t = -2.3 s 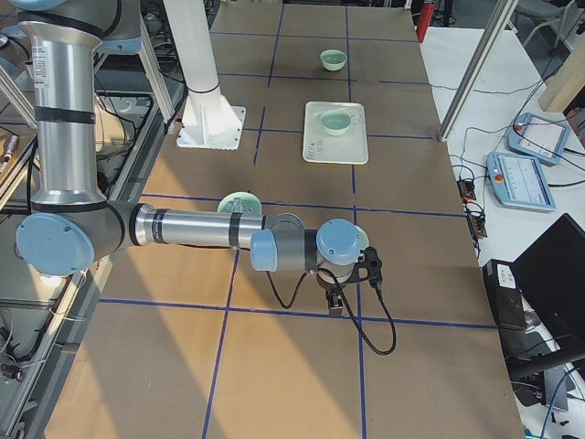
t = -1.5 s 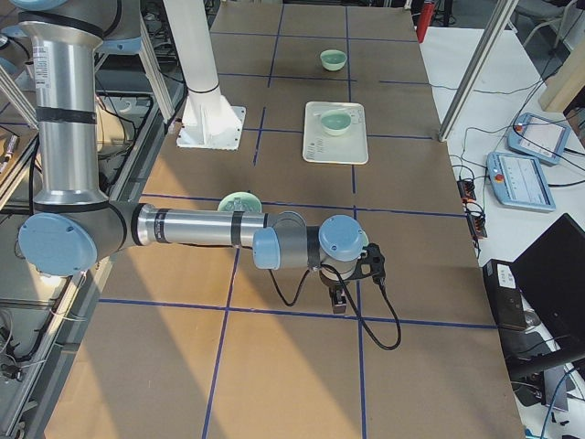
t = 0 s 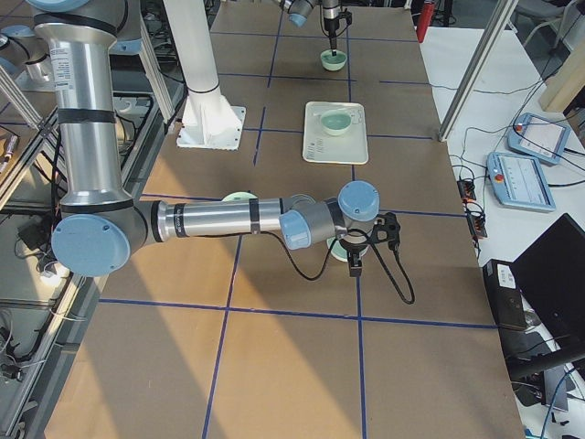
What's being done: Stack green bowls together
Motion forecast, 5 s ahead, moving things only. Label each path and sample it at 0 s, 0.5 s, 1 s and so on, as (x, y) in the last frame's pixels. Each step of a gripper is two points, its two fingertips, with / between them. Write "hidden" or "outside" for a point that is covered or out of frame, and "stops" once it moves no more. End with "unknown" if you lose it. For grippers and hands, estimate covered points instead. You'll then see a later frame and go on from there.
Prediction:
light green bowl: (334, 60) (332, 59) (330, 58) (336, 52) (341, 54) (346, 60) (344, 74) (338, 92) (335, 106) (336, 112) (337, 115)
robot's left gripper: (331, 49)/(333, 56) (330, 53)/(331, 58) (328, 54)/(328, 54) (330, 46)/(330, 47) (343, 47)/(343, 47) (340, 56)/(341, 57) (336, 68)/(337, 69) (330, 91)/(330, 92) (329, 104)/(329, 105) (330, 106)/(330, 106) (331, 106)/(334, 107)
robot's right gripper: (350, 239)/(353, 269) (348, 236)/(351, 265) (345, 241)/(348, 269) (349, 243)/(352, 270) (352, 248)/(356, 274) (348, 254)/(351, 277) (350, 259)/(351, 261) (360, 246)/(361, 247) (368, 238)/(369, 239) stops

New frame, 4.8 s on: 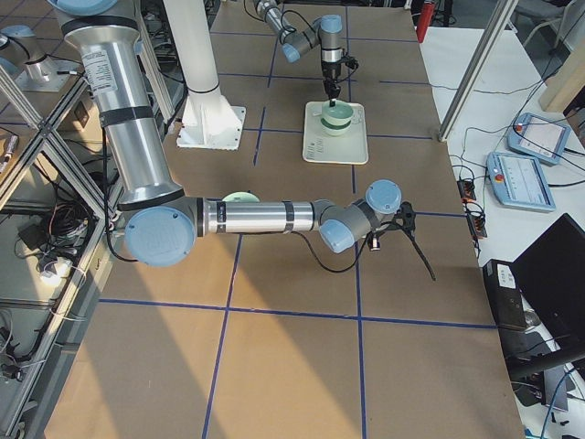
robot's left gripper: (331, 106)/(331, 107) (333, 101)/(339, 105) (342, 78)/(349, 85) (351, 50)/(355, 58) (360, 27)/(361, 36) (363, 10)/(362, 21) (362, 0)/(360, 11) outside/(357, 11) outside/(357, 11) (358, 0)/(356, 11) (351, 0)/(349, 10)
robot's right gripper: (369, 237)/(369, 238) (372, 231)/(372, 232) (382, 197)/(382, 199) (370, 154)/(370, 156) (352, 130)/(352, 131) (339, 121)/(340, 122) (338, 120)/(338, 121) (340, 121)/(340, 122) (343, 115)/(344, 125) (358, 111)/(359, 129) (367, 143)/(373, 163)

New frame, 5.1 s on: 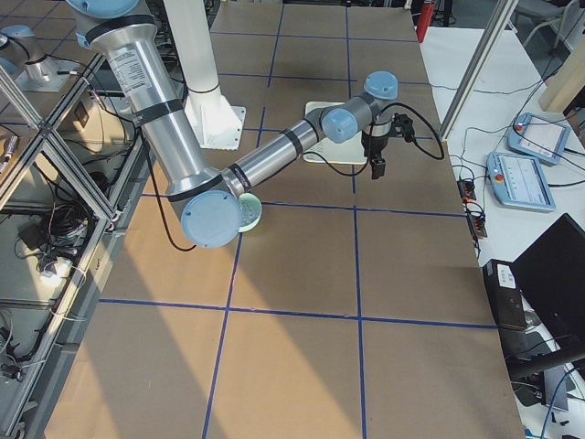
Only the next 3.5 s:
robot's left gripper: outside/(347, 7) outside/(340, 2) outside outside/(329, 1) stops
robot's right gripper: (367, 154)/(374, 175) (359, 216)/(372, 240) (346, 256)/(356, 286) (341, 267)/(348, 299) (341, 271)/(347, 304) (338, 277)/(342, 310) stops

